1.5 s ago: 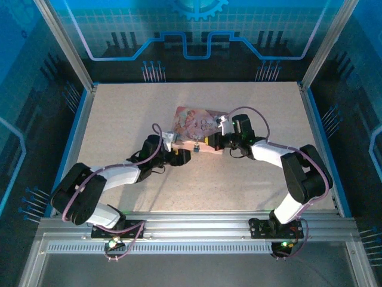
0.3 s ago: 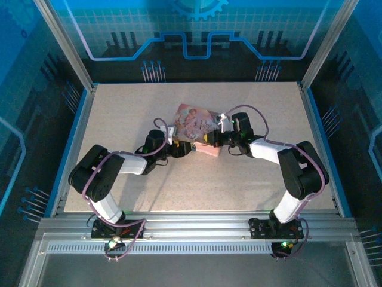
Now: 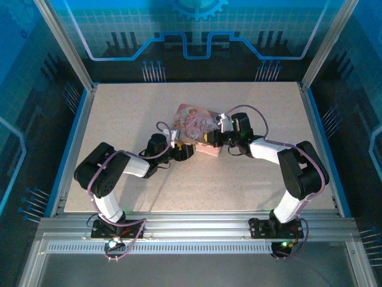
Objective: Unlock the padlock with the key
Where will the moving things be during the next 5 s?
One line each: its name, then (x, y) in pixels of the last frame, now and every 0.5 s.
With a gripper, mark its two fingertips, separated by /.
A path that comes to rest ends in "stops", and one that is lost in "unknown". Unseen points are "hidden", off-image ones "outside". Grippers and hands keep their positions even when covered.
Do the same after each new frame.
robot's left gripper: (185, 146)/(194, 148) (189, 150)/(198, 152) (192, 149)/(200, 150) (194, 149)/(201, 150) stops
robot's right gripper: (205, 137)/(206, 137) (205, 137)/(206, 137) (205, 137)/(205, 137) (205, 137)/(206, 137) (205, 137)/(205, 137) (205, 137)/(205, 137) (204, 138)/(204, 138) (209, 144)/(209, 144) (208, 157)/(209, 157) (206, 162)/(206, 161) (206, 159)/(207, 159)

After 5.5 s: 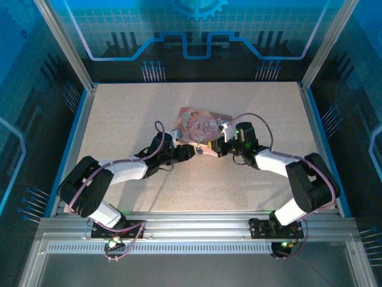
robot's left gripper: (188, 152)/(194, 151) (185, 153)/(193, 152) (186, 153)/(195, 153) (183, 148)/(193, 148) (178, 142)/(189, 142) (187, 149)/(197, 150) (191, 149)/(201, 150) (195, 149)/(203, 150) (196, 149)/(203, 149) stops
robot's right gripper: (210, 143)/(210, 143) (208, 141)/(208, 141) (202, 142)/(203, 142) (204, 142)/(205, 142) (207, 135)/(207, 135) (207, 137)/(207, 137) stops

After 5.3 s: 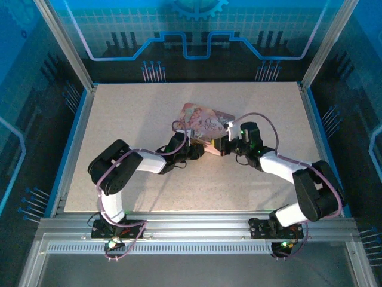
robot's right gripper: (213, 141)/(213, 141) (211, 162)/(211, 162) (208, 161)/(208, 161) (207, 157)/(207, 157) (209, 156)/(209, 155) (207, 160)/(207, 160) (205, 157)/(205, 157) (205, 157)/(205, 157) (204, 156)/(205, 156) (204, 154)/(204, 154) (204, 152)/(204, 152)

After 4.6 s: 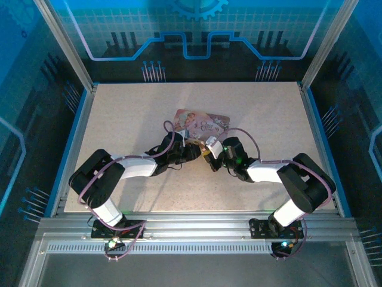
robot's left gripper: (197, 152)/(200, 151) (197, 151)/(201, 150) (197, 149)/(200, 148) (195, 152)/(201, 149) (189, 156)/(198, 152) (181, 156)/(188, 150) (186, 158)/(191, 152) (190, 156)/(192, 152) (190, 153)/(191, 152) (189, 152)/(189, 152) (187, 151)/(188, 151)
robot's right gripper: (204, 154)/(204, 153) (204, 152)/(204, 151) (202, 149)/(202, 148) (201, 151)/(202, 151) (201, 155)/(202, 155) (198, 157)/(198, 157) (195, 157)/(195, 158) (194, 157)/(194, 157) (193, 157)/(195, 157) (196, 155)/(203, 154) (195, 158)/(204, 145)

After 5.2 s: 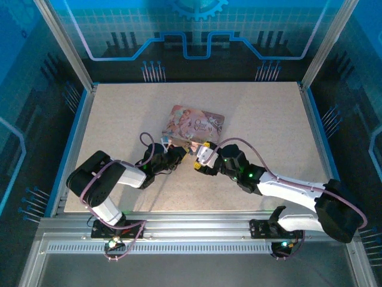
robot's left gripper: (187, 151)/(187, 151) (187, 151)/(187, 151) (187, 151)/(187, 151) (187, 151)/(187, 151) (187, 150)/(187, 150) (187, 150)/(187, 150) (187, 150)/(187, 150) (187, 150)/(187, 150) (187, 152)/(189, 149) (179, 150)/(183, 145) (160, 152)/(170, 145)
robot's right gripper: (196, 161)/(202, 147) (195, 166)/(199, 153) (192, 159)/(195, 150) (192, 157)/(194, 152) (192, 154)/(193, 151) (193, 152)/(193, 152) (192, 153)/(192, 153) (192, 154)/(192, 154) (194, 157)/(194, 157) (196, 162)/(196, 162) (194, 163)/(195, 162)

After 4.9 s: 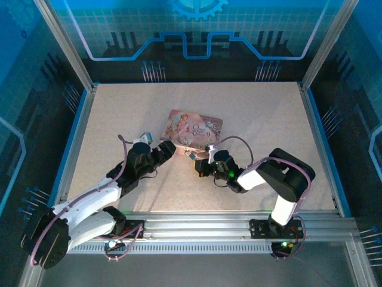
small silver key: (195, 160) (183, 163) (182, 163) (185, 161) (187, 157) stops
robot's left gripper: (164, 152)/(173, 145) (149, 149)/(162, 141) (146, 135)/(161, 128) (154, 138)/(165, 133) (157, 145)/(167, 140) stops
robot's right gripper: (195, 162)/(195, 162) (193, 163)/(196, 163) (194, 161)/(201, 159) (196, 156)/(203, 154) (199, 147)/(206, 145) (198, 154)/(203, 152) (195, 155)/(200, 152) (191, 152)/(196, 149) (190, 151)/(194, 149) (191, 152)/(194, 150) (193, 154)/(198, 151)

